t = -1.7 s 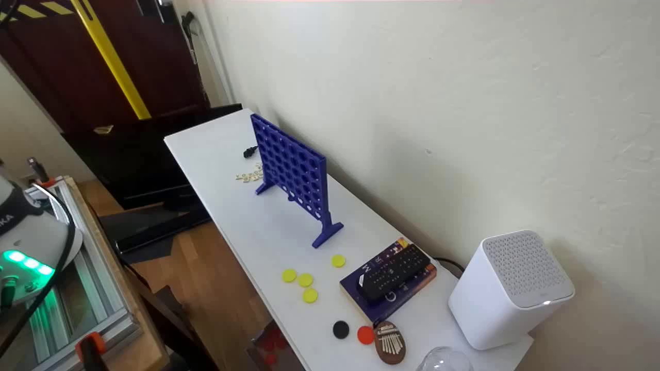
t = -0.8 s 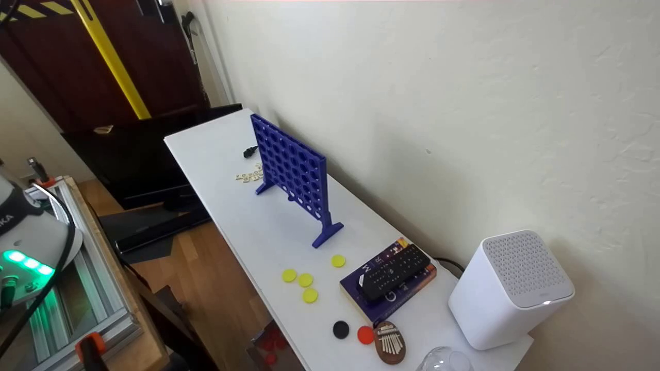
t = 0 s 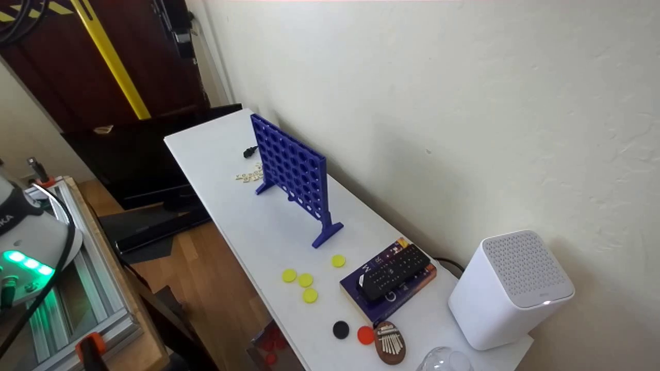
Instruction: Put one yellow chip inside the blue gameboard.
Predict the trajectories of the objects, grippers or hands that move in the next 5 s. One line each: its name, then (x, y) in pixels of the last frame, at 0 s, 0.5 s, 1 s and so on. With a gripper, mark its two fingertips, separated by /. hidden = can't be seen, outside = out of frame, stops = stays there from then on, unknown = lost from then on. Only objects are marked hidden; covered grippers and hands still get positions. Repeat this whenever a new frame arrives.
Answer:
gripper: (190, 58)/(179, 42) (224, 96)/(216, 74) (227, 164)/(228, 130) (225, 187)/(230, 149) (235, 195)/(238, 157) (270, 207)/(258, 176) (292, 227)/(273, 201) (292, 227)/(273, 201) (292, 246)/(275, 216) (290, 255)/(273, 225) (290, 275)/(273, 244)

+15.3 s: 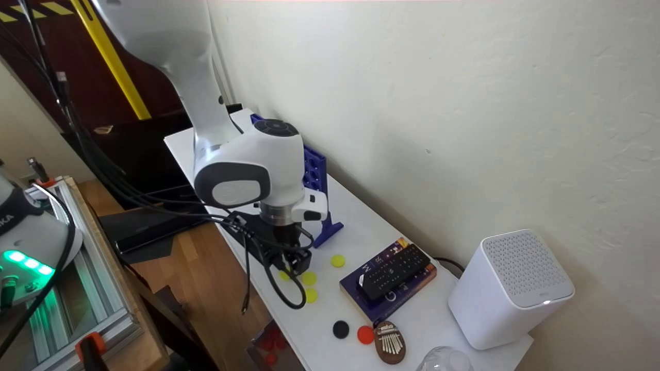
yellow chip: (287, 274) (286, 273) (284, 267) (281, 257) (278, 247) (283, 226) (289, 207) (292, 197) (291, 187) (290, 179) (290, 177)
gripper: (294, 277)/(278, 263) (293, 274)/(284, 266) (293, 273)/(284, 265) (285, 266)/(277, 257) (282, 253)/(274, 244) (287, 222)/(279, 214) (298, 205)/(289, 197) (300, 196)/(291, 188) (298, 184)/(289, 176) (296, 175)/(287, 166) (296, 175)/(287, 166)

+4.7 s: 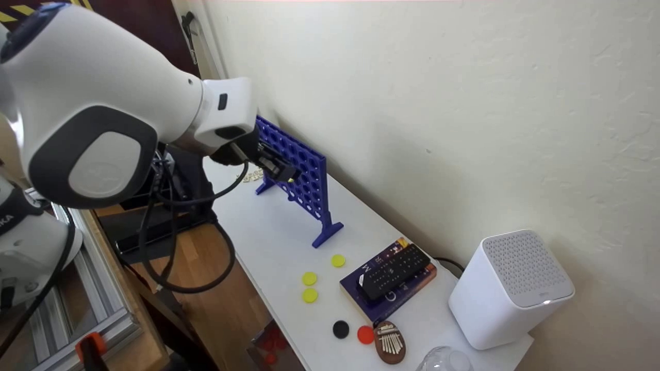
yellow chip: (290, 177) (290, 177) (292, 176) (301, 174) (304, 166) (305, 157) (306, 148) (310, 145) stops
gripper: (296, 175)/(287, 166) (296, 175)/(287, 166) (297, 174)/(288, 166) (308, 171)/(298, 162) (305, 163)/(293, 155) (307, 150)/(295, 142) (310, 145)/(298, 137) (313, 143)/(301, 136) stops

